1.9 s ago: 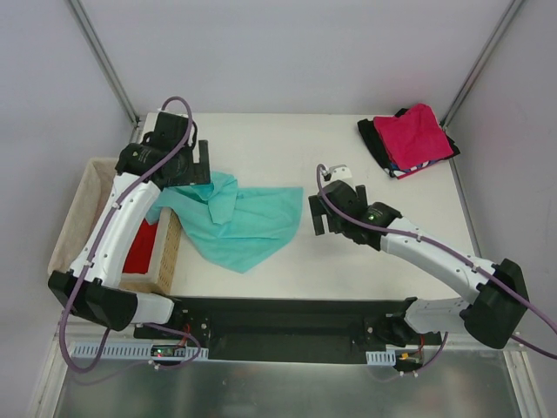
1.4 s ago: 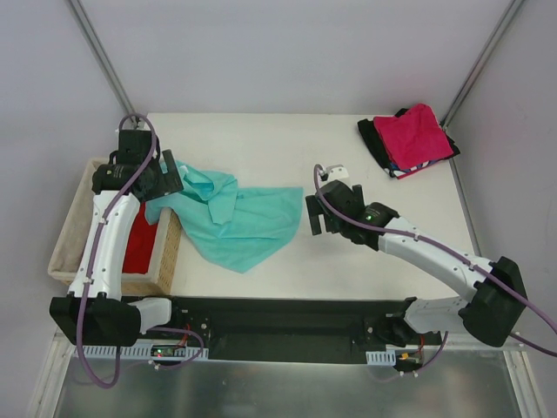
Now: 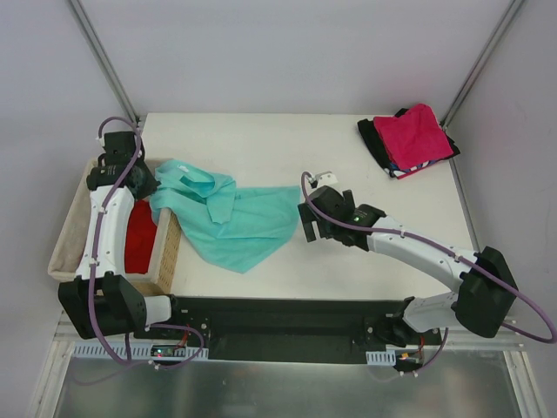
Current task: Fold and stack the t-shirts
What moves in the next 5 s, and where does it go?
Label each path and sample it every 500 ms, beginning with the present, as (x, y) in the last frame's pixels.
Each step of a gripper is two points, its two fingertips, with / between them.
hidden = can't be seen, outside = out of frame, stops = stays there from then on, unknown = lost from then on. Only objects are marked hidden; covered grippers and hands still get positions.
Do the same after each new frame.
teal t-shirt: (231, 217) (241, 212) (251, 208) (261, 206) (284, 223) (303, 234) stops
robot's left gripper: (150, 191)/(151, 190) (168, 160)/(169, 160) (271, 128)/(271, 128) (293, 190)/(293, 190) (333, 204)/(334, 204) (344, 217)/(364, 231) (305, 204)/(334, 219) (226, 241)/(256, 240) (223, 250)/(252, 247) (229, 246)/(249, 243) (233, 238)/(243, 236)
robot's right gripper: (312, 229)/(341, 220) (311, 229)/(340, 220) (320, 223)/(351, 215) (330, 221)/(362, 215) (342, 216)/(376, 212) (384, 234)/(418, 227) (363, 224)/(398, 217) (353, 213)/(387, 209) (351, 214)/(385, 211) (351, 219)/(385, 215) (346, 238)/(374, 233)

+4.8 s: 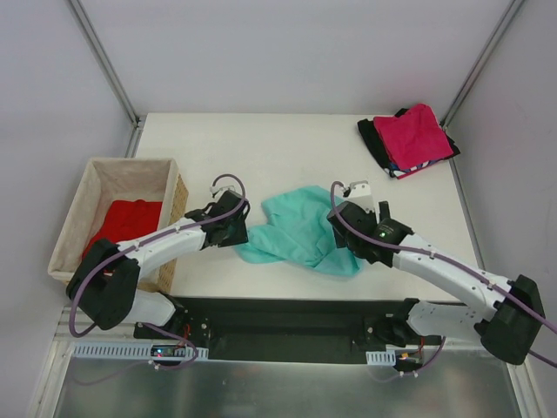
teal t-shirt: (305, 233) (305, 233) (303, 232) (298, 227) (285, 206) (286, 210) (297, 234) (306, 252) (309, 256) stops
robot's left gripper: (234, 240)/(244, 238) (231, 235)/(240, 233) (228, 232)/(236, 231) (225, 216)/(226, 216) (204, 159)/(204, 159) (164, 137)/(165, 137) (218, 202)/(219, 202) (224, 216)/(224, 216) (227, 216)/(228, 216) (227, 216)/(228, 216) (213, 215)/(236, 216)
robot's right gripper: (347, 232)/(379, 227) (352, 238)/(367, 237) (358, 237)/(359, 237) (359, 219)/(359, 219) (370, 162)/(370, 162) (390, 135)/(390, 135) (370, 195)/(370, 195) (344, 263)/(345, 263) (326, 245)/(358, 234) (347, 237)/(362, 233) (329, 229)/(357, 223)

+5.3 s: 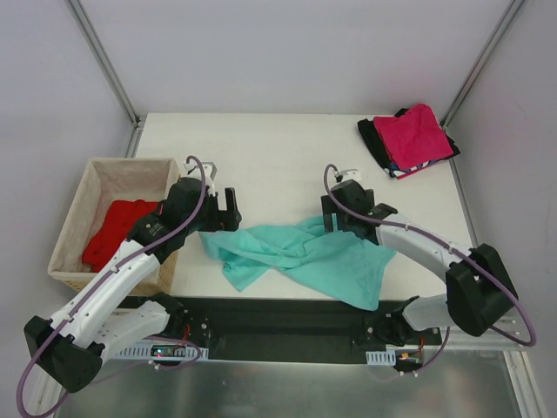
robot's right gripper: (330, 222)/(359, 217) (332, 215)/(362, 213) (334, 226)/(360, 224) (341, 226)/(356, 226) (349, 229)/(362, 230) (350, 225)/(363, 226) (353, 235)/(366, 236) (351, 231)/(363, 233) (352, 229)/(359, 230) stops

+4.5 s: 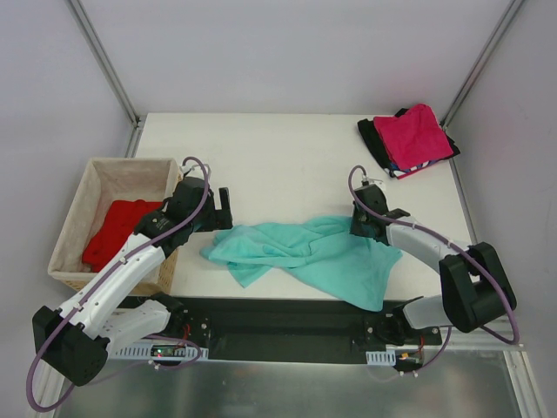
robot's left gripper: (201, 218)/(230, 217) (201, 218)/(230, 217) (201, 223)/(225, 220) (195, 240)/(215, 234) (193, 259)/(211, 252) (201, 261)/(207, 258) (205, 257)/(206, 256) (194, 259)/(216, 248) (194, 266)/(210, 258) (199, 265)/(207, 260) (204, 263)/(207, 262)

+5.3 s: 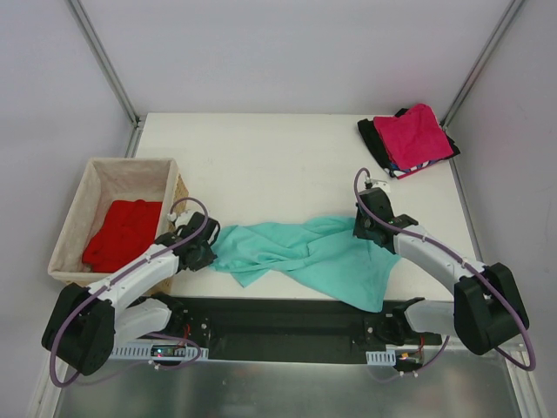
teal t-shirt: (315, 256) (318, 243) (286, 200) (293, 171) (303, 147) (297, 179) (291, 210) (279, 212) (280, 200) stops
robot's left gripper: (206, 261)/(207, 261) (200, 225)/(201, 225) (169, 173)/(170, 173) (155, 109)/(156, 109) (127, 74)/(128, 74) (109, 79)/(110, 79) (193, 133)/(194, 133) (203, 147)/(203, 147) (207, 127)/(208, 127) (194, 129)/(220, 120) (186, 139)/(215, 127)
robot's right gripper: (359, 229)/(359, 229) (369, 201)/(369, 201) (403, 151)/(403, 151) (434, 96)/(434, 96) (495, 68)/(495, 68) (498, 83)/(498, 83) (403, 117)/(403, 117) (368, 133)/(368, 133) (351, 113)/(351, 113) (337, 118)/(360, 118) (323, 134)/(354, 130)

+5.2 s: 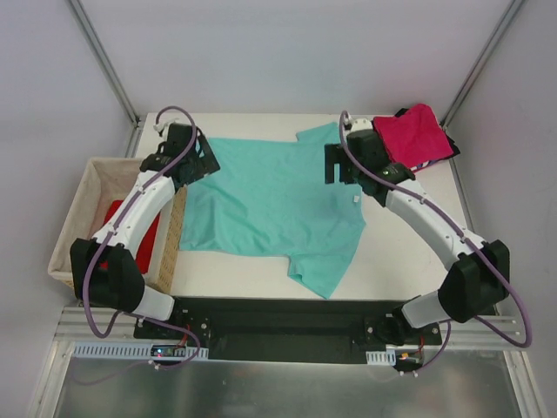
teal t-shirt: (278, 201) (278, 201) (277, 201) (280, 204) (285, 208) (285, 208) (285, 208) (285, 208) (288, 210) (292, 212) (298, 215)
robot's left gripper: (183, 180)/(212, 167) (182, 214)/(212, 203) stops
robot's right gripper: (328, 173)/(359, 170) (333, 233)/(361, 230) (325, 238)/(353, 236) (330, 240)/(359, 241) (348, 249)/(378, 252) (356, 242)/(387, 247) (335, 233)/(365, 234) (331, 242)/(360, 243) (331, 242)/(360, 246) (352, 246)/(382, 250) (358, 239)/(388, 242)

